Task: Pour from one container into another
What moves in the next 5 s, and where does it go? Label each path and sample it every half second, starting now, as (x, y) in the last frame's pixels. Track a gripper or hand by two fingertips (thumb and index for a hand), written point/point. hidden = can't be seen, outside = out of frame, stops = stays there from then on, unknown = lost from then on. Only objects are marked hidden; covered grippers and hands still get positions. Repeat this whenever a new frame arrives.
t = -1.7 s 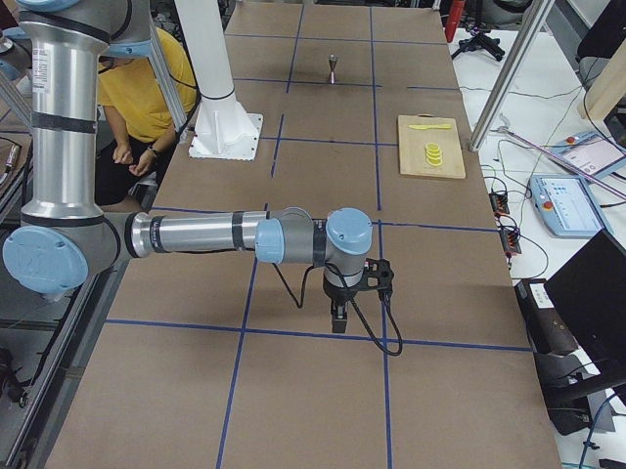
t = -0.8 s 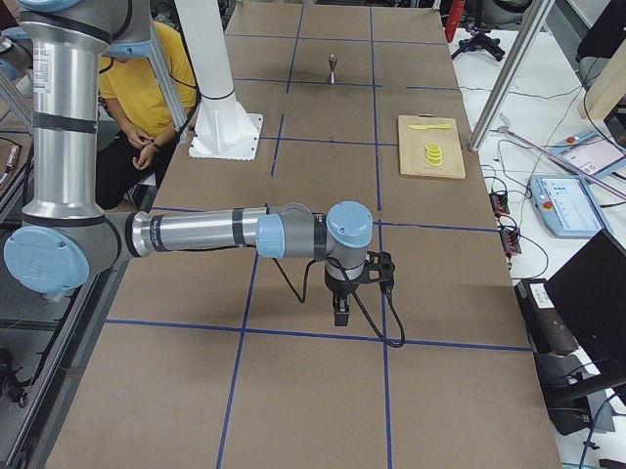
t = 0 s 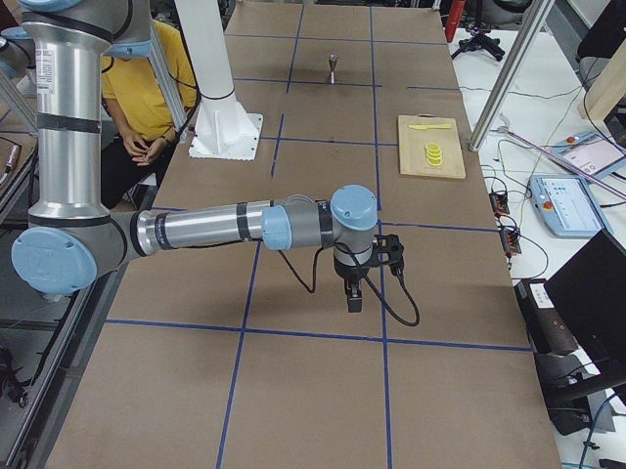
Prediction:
human hand on the left: (146, 148)/(143, 155) (141, 153)/(138, 160) (136, 158)/(134, 165) (132, 163)/(130, 170) stops
robot's left gripper: outside/(352, 2) outside outside outside (371, 3)/(363, 9) (362, 19)/(357, 26) (356, 28)/(354, 37) (349, 37)/(349, 47) (342, 47)/(341, 57) (337, 53)/(337, 63) (337, 55)/(337, 66)
robot's right gripper: (348, 276)/(351, 309) (352, 273)/(358, 306) (355, 268)/(361, 300) stops

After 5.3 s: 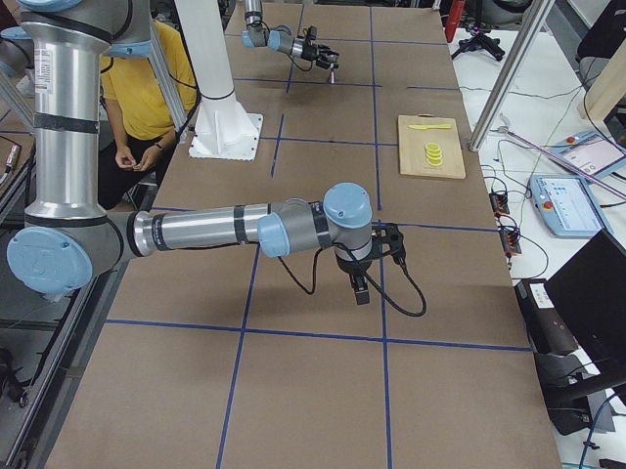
robot's left gripper: (337, 59)/(337, 69) (336, 63)/(336, 73) (335, 66)/(334, 76) stops

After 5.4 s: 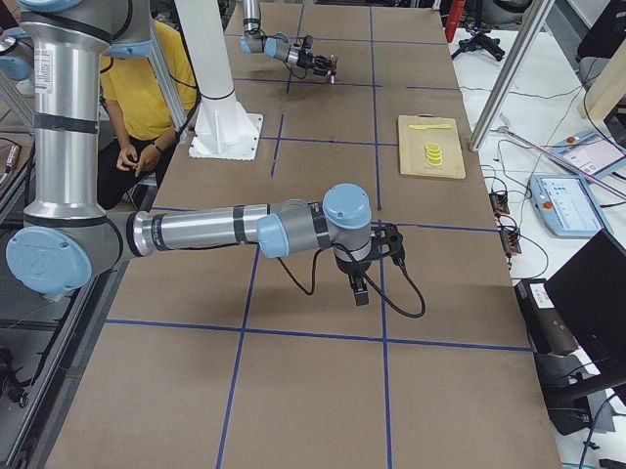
steel jigger: (333, 69) (333, 66) (333, 62) (335, 60) (340, 61) (346, 62) (352, 67) (358, 74) (363, 80) stops
robot's left gripper: (335, 72)/(334, 77) (335, 73)/(335, 76) (336, 71)/(336, 73) (336, 63)/(335, 65) (340, 64)/(338, 66) (349, 68)/(346, 70) (358, 77)/(354, 79) (357, 88)/(352, 88) (365, 89)/(360, 89) stops
robot's right gripper: (353, 267)/(361, 299) (353, 267)/(361, 299) (353, 267)/(361, 299) (354, 267)/(361, 299) (354, 267)/(361, 300) (354, 268)/(362, 300) (357, 266)/(363, 299) (358, 265)/(364, 298) (362, 260)/(366, 292) (363, 228)/(363, 259) (344, 180)/(338, 206)

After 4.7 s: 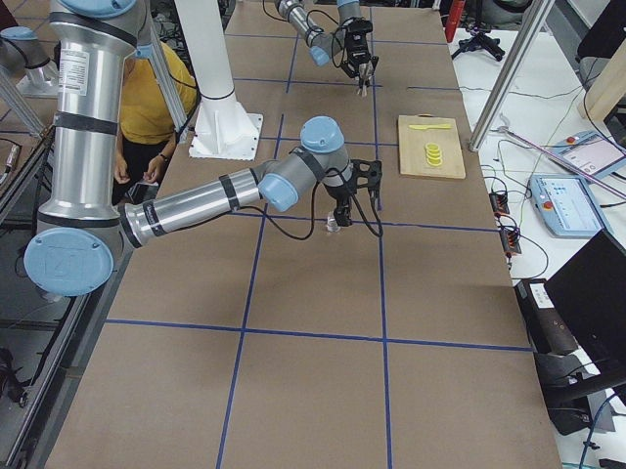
human hand on the right: (145, 176)/(148, 183) outside outside outside outside (122, 189)/(125, 195) (128, 183)/(129, 190) (132, 179)/(132, 187) stops
robot's right gripper: (356, 201)/(352, 231) (338, 175)/(330, 200) (333, 178)/(327, 200) (335, 193)/(330, 214) (336, 199)/(332, 220) (338, 205)/(334, 225) (340, 211)/(336, 230) (340, 214)/(336, 233) (340, 214)/(336, 234) (342, 216)/(339, 232) (344, 218)/(342, 228)

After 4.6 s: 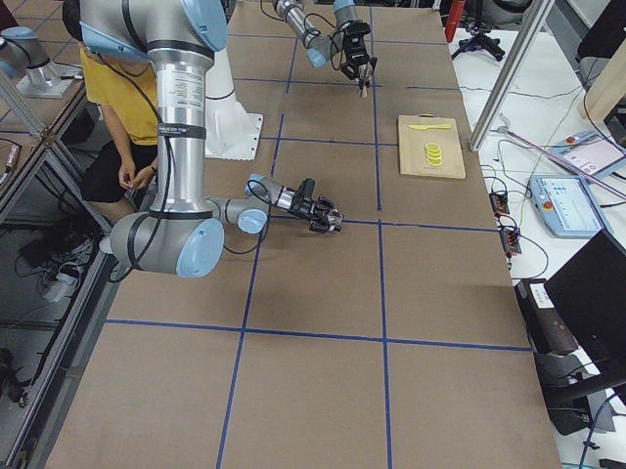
small clear glass: (334, 222) (335, 215) (337, 208) (341, 194) (349, 174) (356, 152) (358, 124) (361, 104) (364, 90) (367, 77) (366, 75)
robot's right gripper: (343, 217)/(340, 231) (344, 217)/(342, 227) (346, 207)/(344, 218) (347, 195)/(347, 205) (352, 182)/(353, 192) (362, 155)/(365, 165) (362, 129)/(367, 136) (367, 99)/(372, 103) (370, 85)/(376, 86) (371, 83)/(376, 83) (370, 81)/(376, 79)

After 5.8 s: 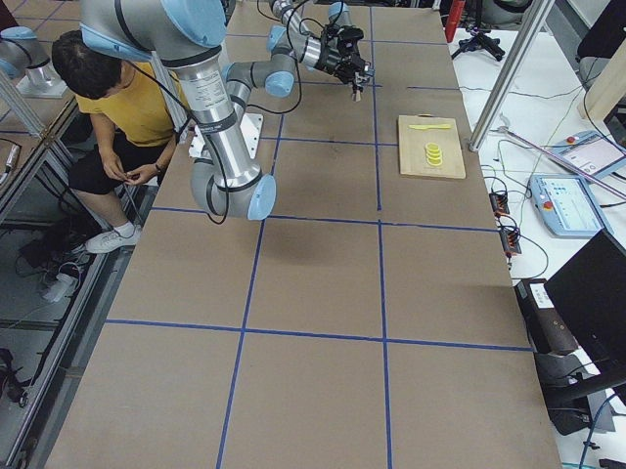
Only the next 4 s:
small clear glass: (365, 72) (365, 71) (365, 70) (365, 68) (364, 67) (364, 66) (363, 65) (363, 61) (362, 55)
robot's right gripper: (367, 80)/(373, 75) (367, 77)/(373, 72) (368, 76)/(374, 70) (370, 75)/(375, 69) (369, 71)/(375, 63) (368, 71)/(374, 63) (368, 71)/(373, 62) (367, 70)/(373, 62) (367, 66)/(373, 58)

